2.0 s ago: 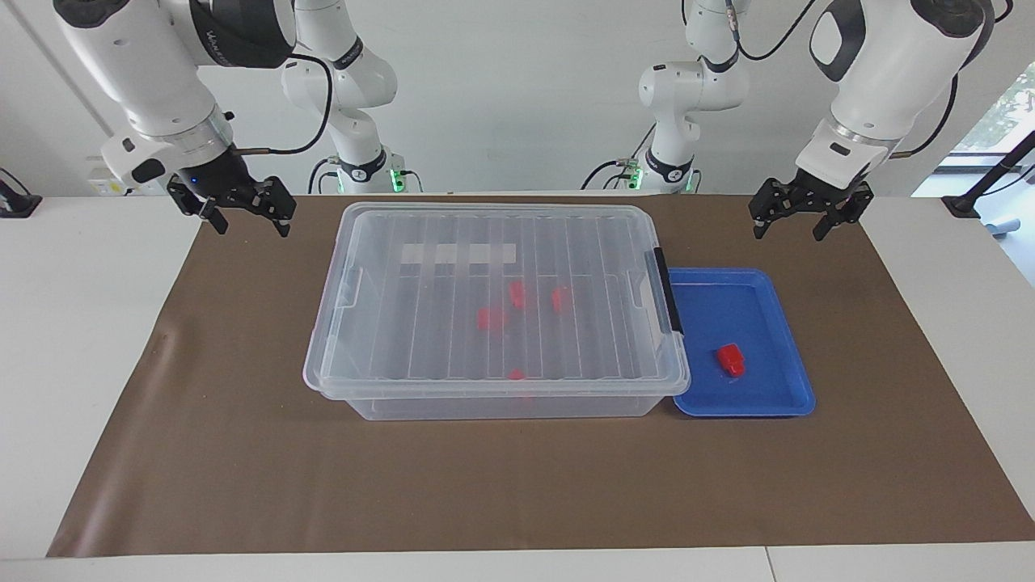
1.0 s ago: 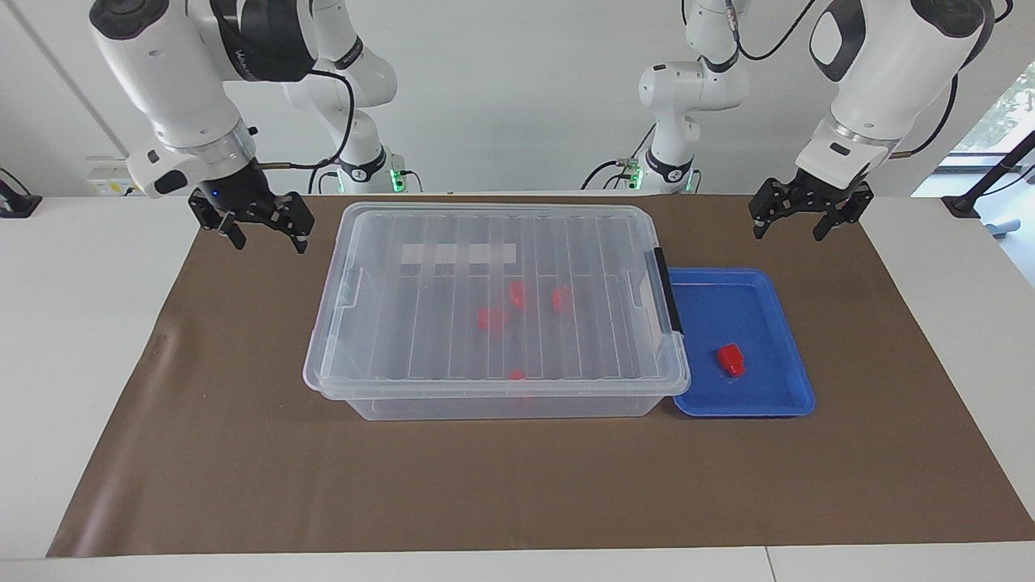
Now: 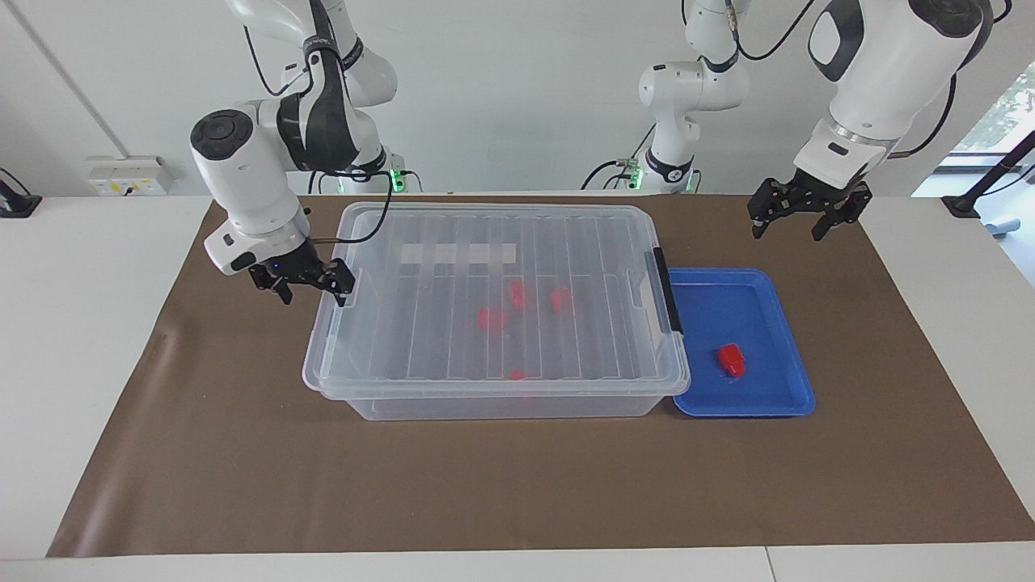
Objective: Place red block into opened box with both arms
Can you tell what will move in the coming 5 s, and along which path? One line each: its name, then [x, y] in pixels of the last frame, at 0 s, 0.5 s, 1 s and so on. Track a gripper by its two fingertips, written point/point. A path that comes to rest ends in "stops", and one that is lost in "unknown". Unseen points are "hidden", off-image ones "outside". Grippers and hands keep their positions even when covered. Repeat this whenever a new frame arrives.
clear plastic lid: [496, 296] [473, 296] [435, 295] [401, 293] [377, 293] [363, 291] [354, 291] stops
red block: [731, 360] [731, 360] [731, 360] [731, 360] [731, 360] [731, 360] [731, 362] [736, 344] [715, 307] [640, 310] [596, 328]
robot's left gripper: [762, 233]/[818, 234] [761, 233]/[817, 235] [752, 266]/[806, 267] [728, 315]/[776, 316] [716, 347]/[758, 343] [710, 354]/[750, 348] [720, 360]/[740, 357] [731, 349]/[746, 347] [715, 284]/[734, 284] [626, 285]/[644, 286] [587, 331]/[604, 331]
robot's right gripper: [291, 300]/[341, 303] [261, 301]/[312, 300] [230, 303]/[282, 298] [186, 299]/[240, 293] [168, 297]/[222, 290] [152, 295]/[207, 287] [142, 293]/[198, 285] [142, 285]/[199, 277] [184, 245]/[243, 239] [210, 233]/[268, 229] [210, 233]/[268, 229]

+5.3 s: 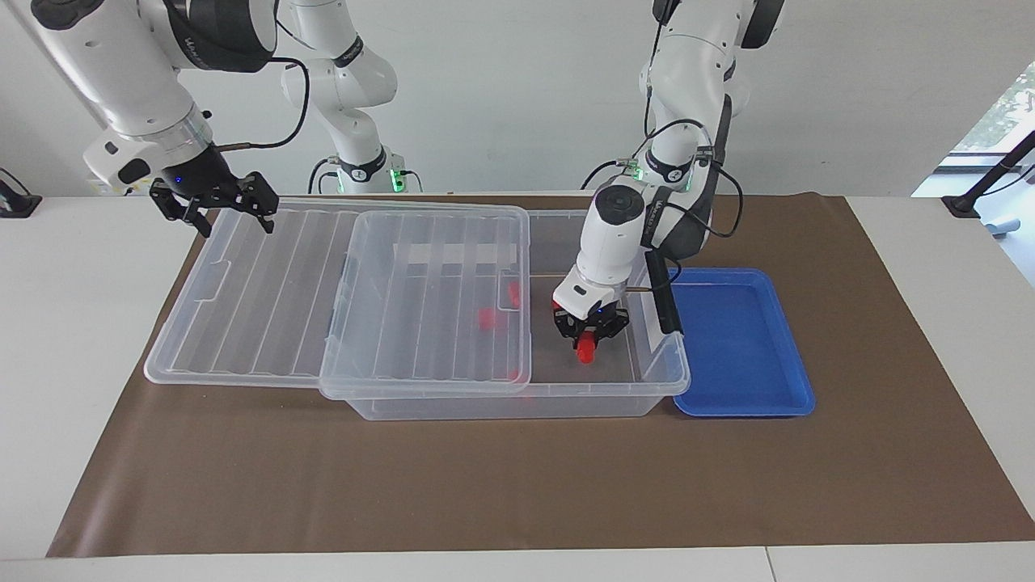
clear plastic lid: [353, 291] [353, 291] [353, 291] [353, 291] [353, 291] [353, 291] [353, 291] [377, 293] [414, 295] [450, 295] [469, 294]
robot's left gripper: [577, 346]/[593, 346] [580, 356]/[601, 356] [575, 335]/[621, 335] [616, 288]/[667, 287] [700, 289]/[751, 287] [764, 269]/[817, 269] [787, 238]/[842, 238] stops
robot's right gripper: [210, 233]/[268, 229] [211, 233]/[269, 229] [211, 233]/[269, 230] [213, 247]/[247, 244] [166, 271]/[166, 271] [165, 287]/[165, 287] [175, 291]/[176, 291] [199, 296]/[199, 296] [234, 301]/[235, 301] [271, 302]/[271, 302] [292, 301]/[293, 301]

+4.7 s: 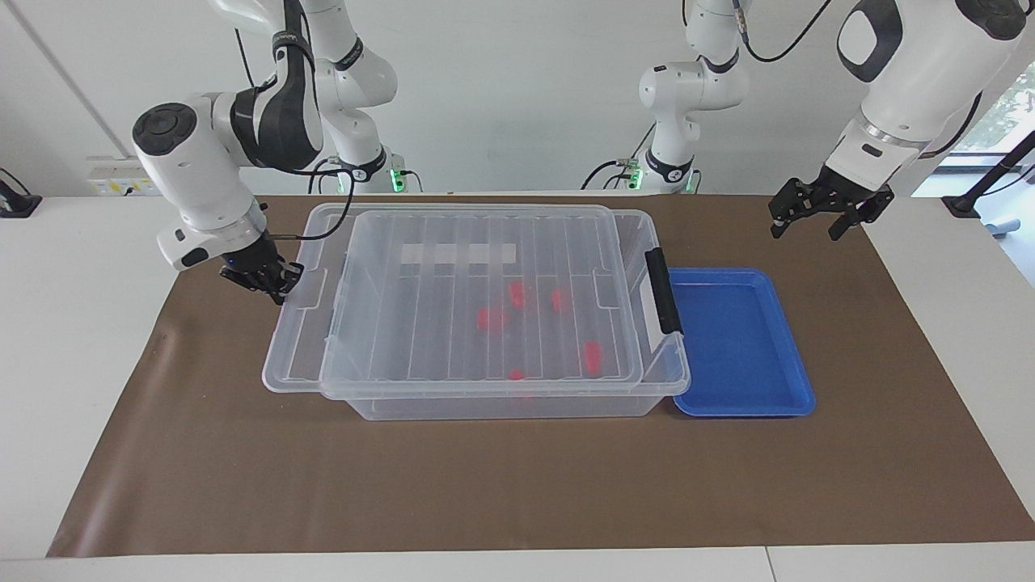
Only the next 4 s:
clear plastic lid: [459, 294] [477, 294] [493, 296] stops
robot's right gripper: [282, 301]/[283, 301] [300, 300]/[300, 300] [315, 298]/[315, 299] [318, 298]/[319, 298] [319, 298]/[319, 298] [298, 272]/[299, 272] [236, 232]/[255, 234] [209, 228]/[265, 234] [214, 228]/[270, 233]

